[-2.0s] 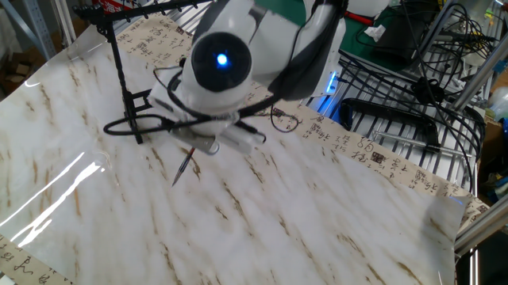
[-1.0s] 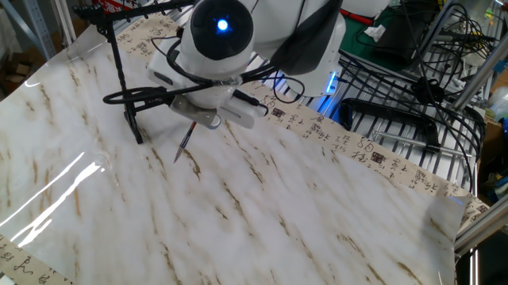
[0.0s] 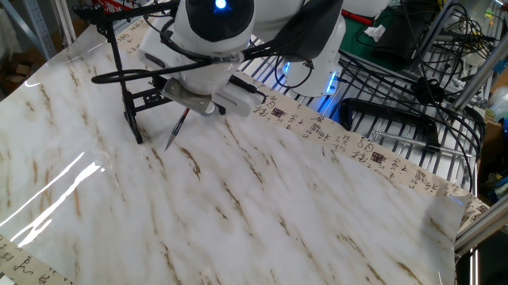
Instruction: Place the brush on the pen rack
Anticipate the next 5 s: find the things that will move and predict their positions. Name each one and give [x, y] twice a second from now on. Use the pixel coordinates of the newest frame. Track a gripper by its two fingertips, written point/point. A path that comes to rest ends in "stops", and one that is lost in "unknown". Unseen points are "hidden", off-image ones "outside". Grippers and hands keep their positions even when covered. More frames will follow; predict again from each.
calligraphy brush: [181, 122] [180, 122] [179, 120] [174, 120] [169, 119] [169, 119] [176, 110] [180, 97] [171, 84] [162, 78] [156, 73]
gripper: [194, 97]/[195, 97] [192, 96]/[193, 96] [192, 95]/[193, 96] [192, 95]/[193, 96] [192, 95]/[193, 95] [193, 93]/[194, 93] [197, 86]/[198, 87] [191, 71]/[192, 72] [180, 62]/[181, 62] [170, 55]/[171, 56] [167, 54]/[168, 54]

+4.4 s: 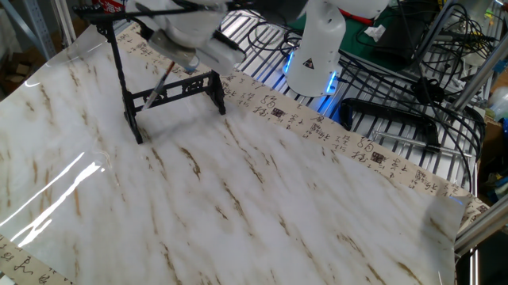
calligraphy brush: [164, 79] [156, 73] [155, 73] [155, 73] [154, 72] [154, 70] [153, 70] [153, 72] [153, 75] stops
gripper: [176, 58]/[177, 58] [168, 53]/[169, 54] stops

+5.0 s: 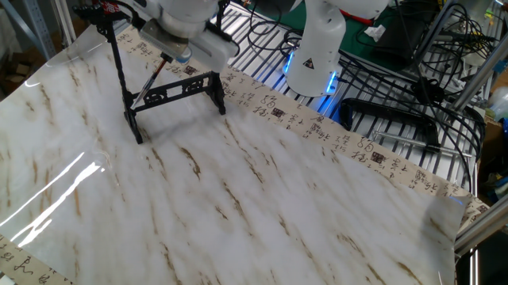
calligraphy brush: [153, 78] [155, 71] [157, 69] [158, 68] [157, 70] [156, 71] [155, 72] [155, 73] [156, 73] [160, 71] [162, 71]

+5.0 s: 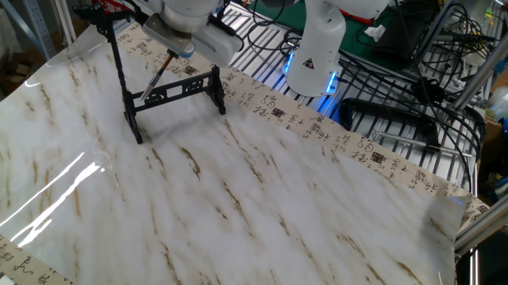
calligraphy brush: [162, 71] [162, 74] [163, 75] [166, 75] [171, 73] [174, 73] [169, 76] [159, 75] [157, 74] stops
gripper: [174, 53]/[175, 54] [174, 55]/[175, 56] [174, 57]/[175, 57] [179, 54]/[180, 54] [183, 56]/[184, 57] [184, 57]/[185, 58] [177, 61]/[178, 62] [169, 59]/[170, 60] [168, 58]/[169, 58] stops

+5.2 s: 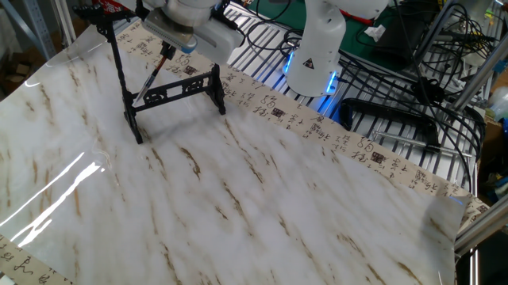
calligraphy brush: [156, 71] [156, 71] [158, 70] [159, 69] [160, 68] [160, 67] [161, 67] [163, 67] [163, 68] [164, 73] [166, 77]
gripper: [167, 55]/[168, 55] [167, 55]/[168, 55] [169, 56]/[170, 56] [169, 55]/[170, 56] [170, 54]/[171, 54] [171, 53]/[172, 53] [171, 53]/[172, 53] [172, 53]/[173, 54] [172, 56]/[173, 57] [173, 60]/[174, 60] [174, 63]/[175, 63]

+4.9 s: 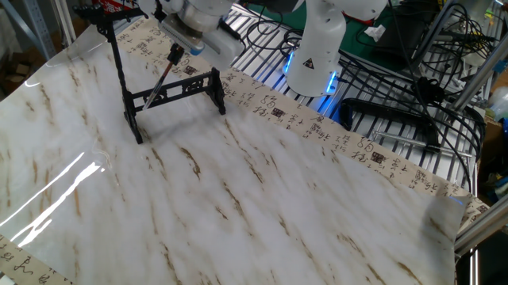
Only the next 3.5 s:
calligraphy brush: [165, 76] [167, 80] [169, 84] [172, 81] [175, 78] [178, 75] hidden hidden
black pen rack: [161, 62] [161, 62] [161, 62] [165, 57] [168, 52] [171, 48] stops
gripper: [173, 61]/[174, 62] [175, 65]/[176, 66] [177, 70]/[178, 70] [180, 67]/[181, 68] stops

